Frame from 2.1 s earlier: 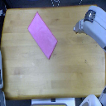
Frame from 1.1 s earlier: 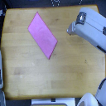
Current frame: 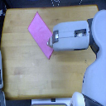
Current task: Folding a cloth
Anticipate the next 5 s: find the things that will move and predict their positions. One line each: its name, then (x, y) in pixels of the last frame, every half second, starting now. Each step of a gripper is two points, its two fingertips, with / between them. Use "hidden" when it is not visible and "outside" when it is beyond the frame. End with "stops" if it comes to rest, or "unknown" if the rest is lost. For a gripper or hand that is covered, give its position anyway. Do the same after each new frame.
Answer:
pink cloth: (43, 35) (43, 35) (43, 35) (43, 35) (43, 35) (44, 36) (44, 36) (45, 37) (46, 37) (45, 36) (41, 31)
grey robot gripper: (51, 47)/(60, 47) (50, 48)/(58, 47) (48, 48)/(57, 48) (48, 48)/(57, 48) (49, 48)/(56, 48) (51, 48)/(56, 48) (53, 48)/(55, 48) (54, 48)/(55, 48) (55, 48)/(56, 48) (51, 44)/(52, 44) (44, 33)/(45, 33)

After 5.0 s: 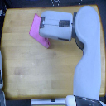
pink cloth: (41, 31) (37, 28) (36, 26) (35, 26) (34, 25) (34, 25) stops
grey robot gripper: (44, 33)/(45, 33) (38, 26)/(39, 26) (33, 21)/(34, 22) (29, 18)/(31, 18) (29, 16)/(30, 17) (28, 15)/(29, 15) (27, 14)/(29, 15) (26, 16)/(30, 16) (25, 17)/(32, 17) (26, 12)/(34, 13) (27, 5)/(36, 8)

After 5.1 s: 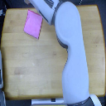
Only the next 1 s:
grey robot gripper: (27, 4)/(36, 6) (38, 8)/(48, 9) (47, 10)/(57, 12)

